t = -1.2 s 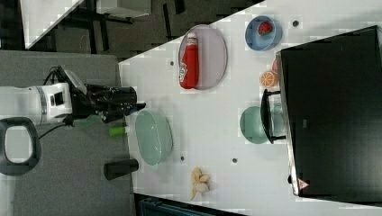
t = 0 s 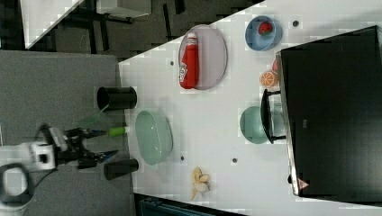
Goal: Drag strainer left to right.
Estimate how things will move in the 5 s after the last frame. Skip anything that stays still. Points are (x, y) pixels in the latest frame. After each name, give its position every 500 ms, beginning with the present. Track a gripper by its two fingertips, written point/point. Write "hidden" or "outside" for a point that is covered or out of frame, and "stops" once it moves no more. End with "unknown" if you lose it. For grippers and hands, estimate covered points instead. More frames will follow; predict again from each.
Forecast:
green oval strainer: (153, 137) (154, 137) (154, 137) (154, 137) (155, 137) (158, 136) (168, 134) (181, 130) (194, 126) (205, 124) (209, 126)
black robot gripper: (107, 132)/(118, 152) (124, 130)/(132, 151) (141, 129)/(147, 151) (158, 127)/(162, 151) (159, 126)/(162, 150) (162, 124)/(164, 148) (172, 120)/(174, 145) (187, 115)/(188, 141) (202, 109)/(203, 136) (215, 105)/(215, 133) (207, 103)/(210, 130)

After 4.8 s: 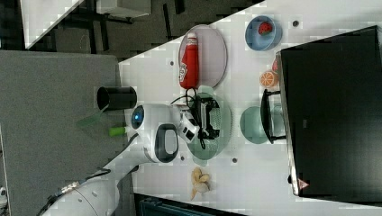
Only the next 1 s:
black robot gripper: (219, 105)/(219, 133) (190, 100)/(195, 125) (161, 95)/(172, 116)

